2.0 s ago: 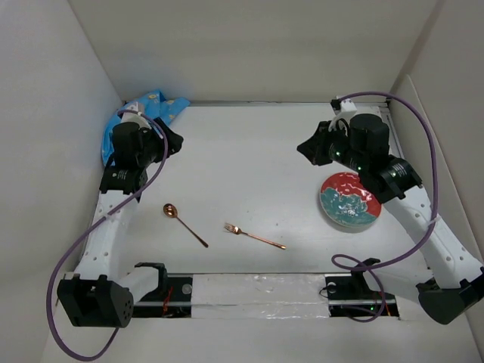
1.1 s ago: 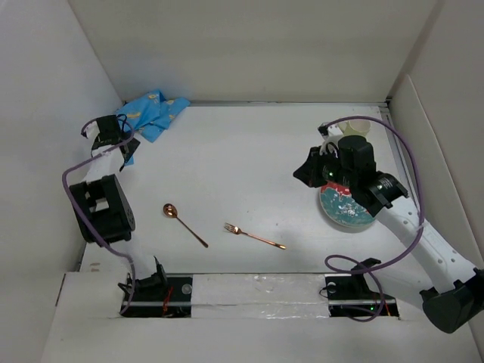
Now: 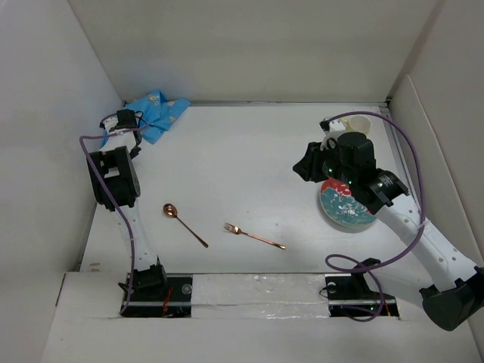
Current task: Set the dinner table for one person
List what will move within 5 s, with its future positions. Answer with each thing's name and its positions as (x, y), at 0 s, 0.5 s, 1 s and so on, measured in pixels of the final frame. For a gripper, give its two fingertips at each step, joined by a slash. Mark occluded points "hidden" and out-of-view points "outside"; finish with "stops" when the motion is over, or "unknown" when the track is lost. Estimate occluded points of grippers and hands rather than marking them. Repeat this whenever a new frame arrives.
blue patterned placemat: (142, 124) (176, 135) (229, 145) (226, 144) (226, 144) (224, 140) (217, 131) (230, 155) (243, 174) (243, 174) (247, 173)
robot's left gripper: (126, 163)/(127, 162) (207, 142)/(208, 141) (253, 146)/(263, 145) (204, 146)/(219, 141) (187, 159)/(200, 147) (201, 145)/(202, 144) (178, 55)/(179, 54) (192, 94)/(209, 88) (174, 152)/(190, 147) (185, 172)/(196, 169) (194, 146)/(196, 146)
robot's right gripper: (293, 167)/(299, 165) (295, 164)/(301, 163) (288, 162)/(299, 162) (273, 163)/(287, 166) (271, 166)/(278, 169) (269, 159)/(269, 159) (262, 95)/(262, 95) (294, 149)/(294, 149) (300, 158)/(300, 158) (301, 160)/(301, 160) (307, 175)/(307, 175)

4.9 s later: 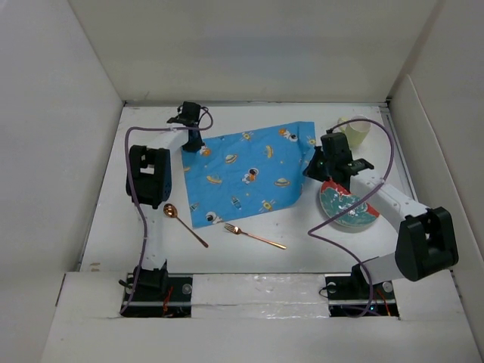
robot's left gripper: (194, 151)/(195, 150) (184, 127)/(188, 126) (183, 169)/(198, 166) (189, 156)/(191, 155) (178, 150)/(180, 150) (165, 149)/(179, 144) (224, 150)/(237, 149) (225, 149)/(237, 148) (240, 142)/(253, 141) (242, 146)/(254, 145) (234, 142)/(246, 141)
robot's right gripper: (305, 173)/(305, 173) (309, 191)/(309, 191) (305, 190)/(305, 190) (303, 187)/(303, 187) (301, 192)/(301, 192) (298, 194)/(308, 197) (335, 174)/(335, 174) (357, 199)/(369, 221) (352, 215)/(358, 237) (344, 217)/(343, 235) (347, 216)/(345, 223)

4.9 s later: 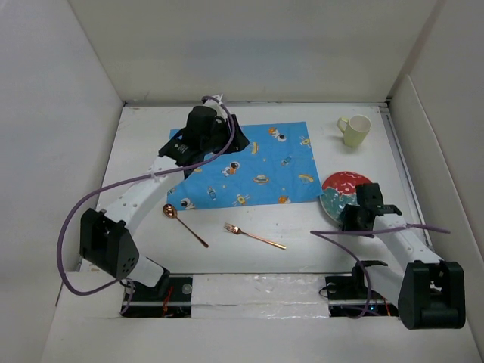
red and teal plate: (349, 199) (352, 192) (346, 188) (324, 172) (276, 146) (245, 143) (238, 152) (240, 163) stops
pale green mug: (355, 131) (355, 131) (355, 131) (355, 131) (355, 131) (355, 131) (355, 131) (355, 131) (355, 131) (355, 131) (343, 121)
robot's left gripper: (236, 143)/(248, 141) (229, 147)/(241, 146) (224, 147)/(237, 147) (218, 143)/(231, 143) (211, 134)/(224, 133) (195, 151)/(209, 148) (192, 154)/(205, 151) (192, 155)/(205, 152) (201, 153)/(203, 153) (207, 156)/(219, 155) (209, 156)/(221, 155)
robot's right gripper: (344, 215)/(342, 226) (362, 212)/(361, 215) (380, 200)/(380, 201) (364, 180)/(364, 181) (290, 149)/(291, 150) (268, 140)/(268, 141) (261, 149)/(262, 149) (262, 163)/(268, 168) (307, 128)/(307, 128) (376, 116)/(388, 125) (370, 133)/(370, 133)

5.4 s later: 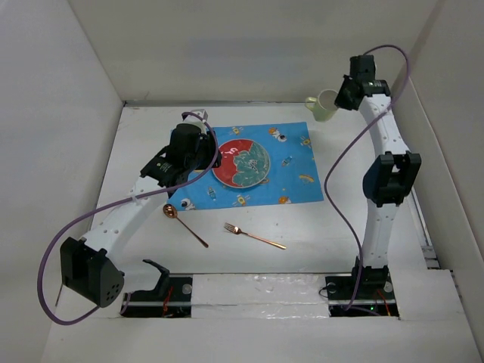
pale green mug: (324, 105) (308, 118) (298, 126) stops
copper spoon: (185, 225) (185, 225) (185, 225) (185, 225) (185, 225) (185, 226) (189, 222) (241, 162) (281, 153) (282, 159) (281, 160)
robot's left gripper: (209, 155)/(221, 155) (208, 157)/(220, 156) (205, 154)/(217, 153) (194, 119)/(197, 118) (160, 114)/(174, 109) (156, 119)/(171, 114) (151, 121)/(166, 116) (171, 122)/(186, 119) (197, 134)/(211, 131) (201, 133)/(214, 130) (207, 130)/(211, 129)
robot's right gripper: (338, 106)/(338, 106) (310, 122)/(310, 122) (302, 114)/(315, 117) (261, 134)/(261, 134) (195, 217)/(205, 208) (181, 226)/(190, 217) (184, 225)/(184, 225) (253, 139)/(253, 139) (280, 149)/(280, 149) (281, 158)/(283, 158) (278, 161)/(278, 161)

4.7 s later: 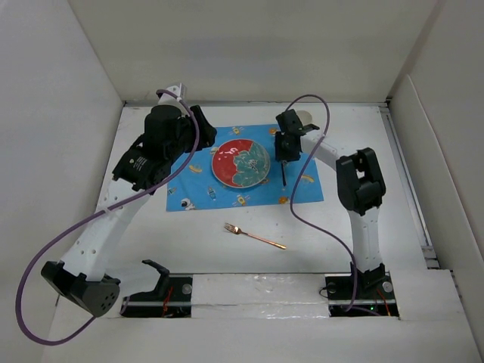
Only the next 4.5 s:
copper fork: (254, 236) (254, 236) (253, 236) (229, 231) (191, 171) (195, 173) (197, 171) (202, 166) stops
robot's left gripper: (201, 132)/(215, 130) (205, 124)/(209, 123) (196, 118)/(208, 116) (189, 121)/(200, 119) (189, 132)/(200, 130) (188, 137)/(199, 135) (183, 137)/(194, 135) (184, 137)/(195, 135) (186, 137)/(200, 134) (177, 128)/(207, 121)
robot's right gripper: (279, 159)/(288, 160) (249, 209)/(256, 205) (249, 241)/(255, 235) (223, 227)/(223, 227) (193, 167)/(193, 167) (195, 168)/(195, 168) (199, 169)/(199, 169) (203, 161)/(203, 161) (191, 161)/(202, 163) (207, 122)/(227, 122)

